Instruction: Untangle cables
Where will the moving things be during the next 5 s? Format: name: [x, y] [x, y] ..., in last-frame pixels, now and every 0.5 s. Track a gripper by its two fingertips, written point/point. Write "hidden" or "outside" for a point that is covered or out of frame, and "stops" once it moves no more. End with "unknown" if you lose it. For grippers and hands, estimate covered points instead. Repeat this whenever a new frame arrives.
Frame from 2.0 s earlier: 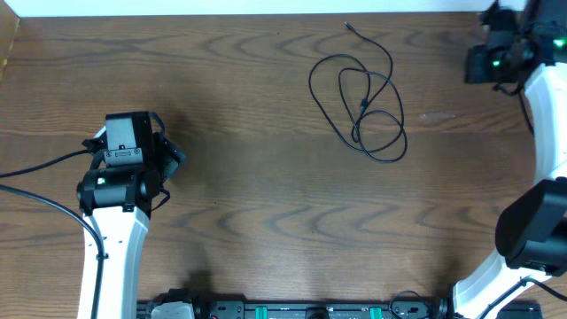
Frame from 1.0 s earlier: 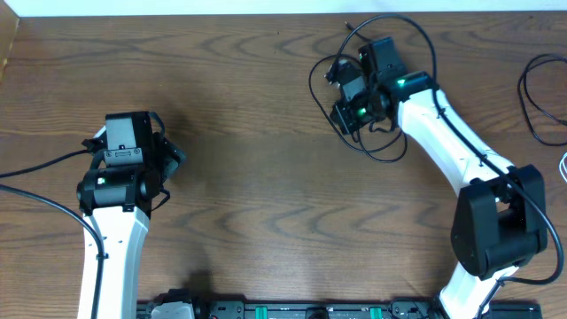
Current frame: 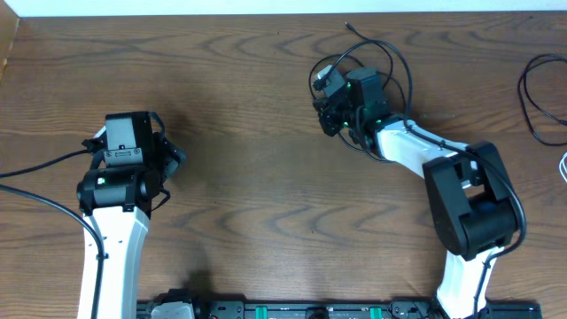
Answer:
looped black USB cable: [362, 101] [363, 101] [369, 103] [391, 112] [399, 115] [399, 115] [399, 115] [399, 115] [403, 117] [410, 121] [410, 121]
robot's right gripper: [315, 104]/[315, 104] [327, 111]/[327, 111] [353, 117]/[353, 117] [404, 136]/[404, 136] [369, 96]/[370, 96] [319, 96]/[319, 96] [325, 82]/[325, 82] [328, 81]/[328, 81] [341, 91]/[341, 91] [376, 18]/[376, 18] [387, 48]/[388, 47]

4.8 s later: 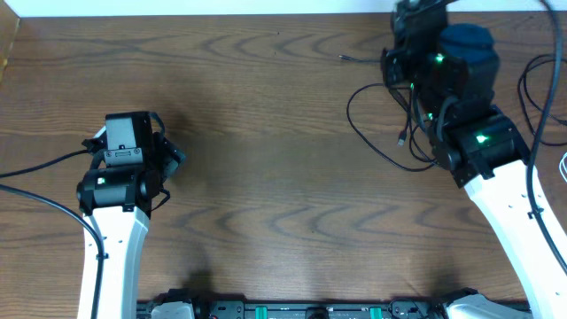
robot's right gripper: [392, 23]/[393, 22] [393, 56]/[397, 54] [424, 92]/[429, 90] [473, 138]/[478, 137] [509, 180]/[515, 180] [515, 242]/[565, 239] [494, 241]/outside [473, 218]/[559, 212] [456, 189]/[520, 184] [448, 173]/[497, 176] [448, 174]/[492, 183]

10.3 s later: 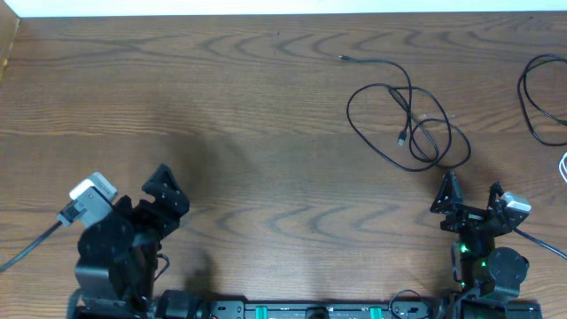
robot's left gripper: [130, 194]/[168, 166] [145, 193]/[178, 171] [146, 193]/[177, 171] [138, 197]/[169, 173] [140, 199]/[169, 177] [150, 196]/[177, 175] [145, 193]/[174, 172] [154, 187]/[192, 174] [160, 184]/[201, 176] [164, 182]/[208, 178] [164, 182]/[208, 178]

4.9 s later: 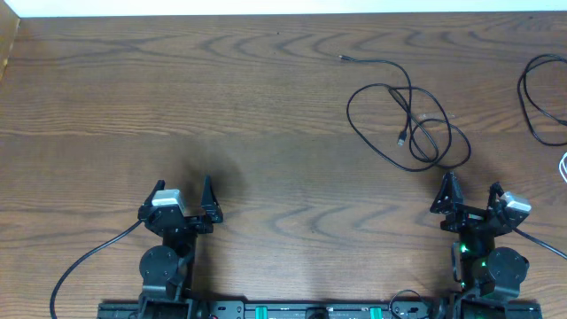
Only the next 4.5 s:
robot's right gripper: [449, 173]/[491, 184] [449, 173]/[491, 184] [436, 177]/[486, 179] [430, 178]/[482, 176] stops

